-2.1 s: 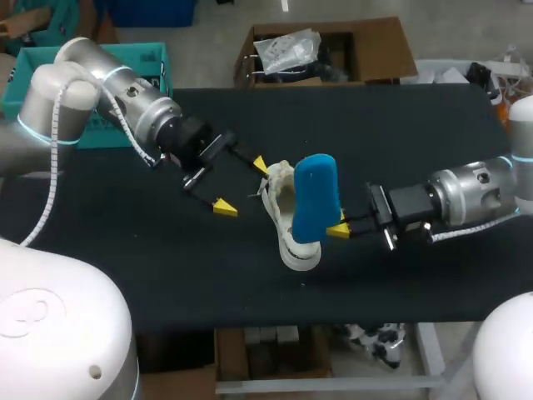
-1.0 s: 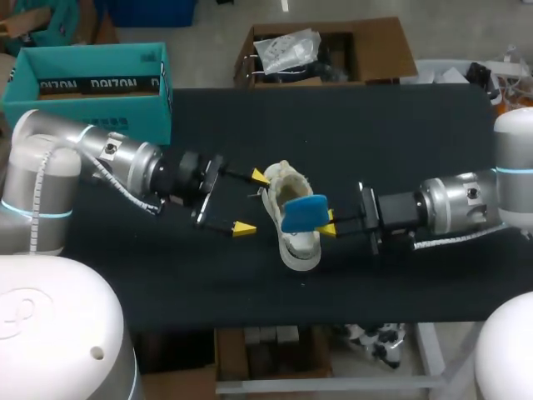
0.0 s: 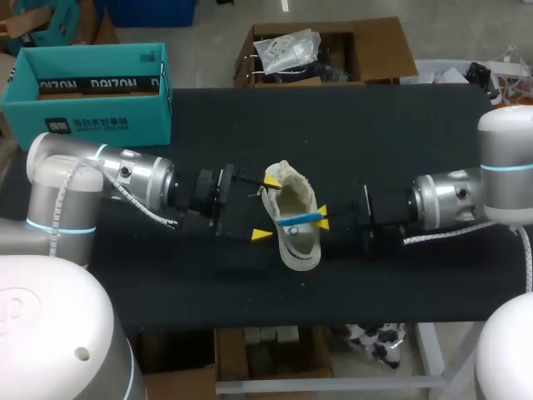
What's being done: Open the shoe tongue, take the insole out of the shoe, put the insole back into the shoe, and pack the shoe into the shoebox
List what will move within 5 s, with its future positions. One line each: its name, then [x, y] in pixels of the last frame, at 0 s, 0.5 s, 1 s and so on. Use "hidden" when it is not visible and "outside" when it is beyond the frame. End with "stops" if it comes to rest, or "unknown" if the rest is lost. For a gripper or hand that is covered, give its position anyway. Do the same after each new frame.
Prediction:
blue and white insole: [300, 220] [298, 221] [294, 222] [292, 219] [291, 220] [290, 220] [288, 220] [289, 221] [289, 222] [287, 220] [287, 216]
robot's left gripper: [270, 207] [269, 208] [273, 212] [277, 215] [278, 213] [276, 208] [274, 211] [275, 208] [274, 209] stops
robot's right gripper: [316, 222] [316, 219] [311, 219] [313, 221] [314, 222] [315, 223] [312, 225] [309, 226] stops

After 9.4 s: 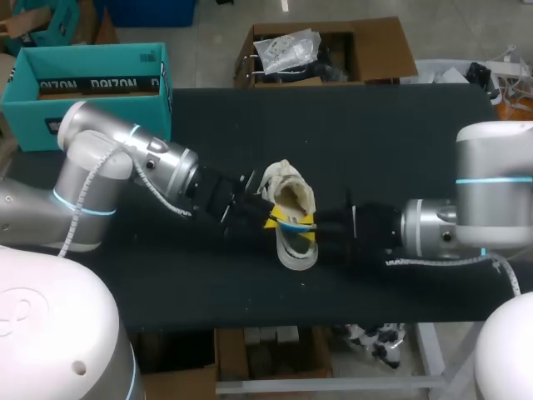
robot's left gripper: [279, 218] [279, 220] [279, 220] [280, 221] [280, 220] [273, 212] [246, 191] [223, 185] [217, 175] stops
robot's right gripper: [305, 229] [304, 230] [302, 227] [301, 229] [301, 231] [303, 235] [302, 239] [302, 236] [286, 232] [285, 243] [290, 241]

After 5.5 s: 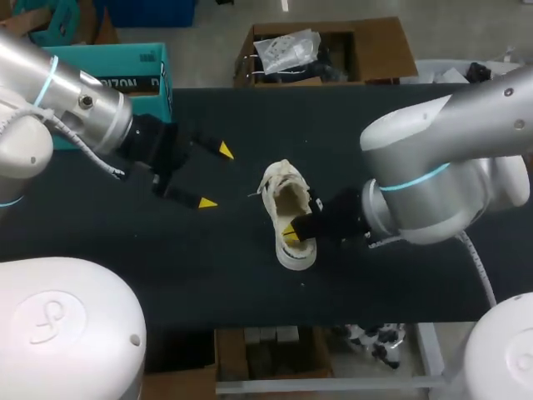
black and white sneaker: [290, 215] [290, 215] [290, 215] [290, 215] [290, 215] [290, 215] [290, 215] [283, 209] [272, 189] [263, 156] [226, 102]
blue and white insole: [291, 219] [291, 219] [291, 219] [291, 219] [291, 219] [291, 219] [290, 219] [283, 213] [272, 193] [262, 161] [224, 108]
robot's left gripper: [217, 176] [220, 177] [232, 181] [239, 188] [265, 200] [269, 206] [274, 205] [273, 201] [262, 167] [251, 125] [213, 73]
robot's right gripper: [291, 234] [313, 223] [337, 217] [371, 217] [381, 208] [394, 211] [394, 215] [397, 211] [414, 193] [427, 186] [422, 172]

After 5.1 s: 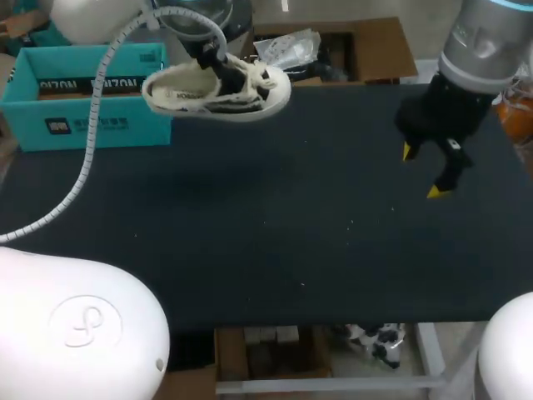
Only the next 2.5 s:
black and white sneaker: [217, 90] [128, 54] [91, 52] [95, 81] [92, 92] [90, 98]
blue and white insole: [215, 96] [127, 60] [90, 58] [94, 88] hidden hidden
robot's left gripper: [204, 57] [115, 20] [72, 22] [78, 57] [80, 79] [82, 83]

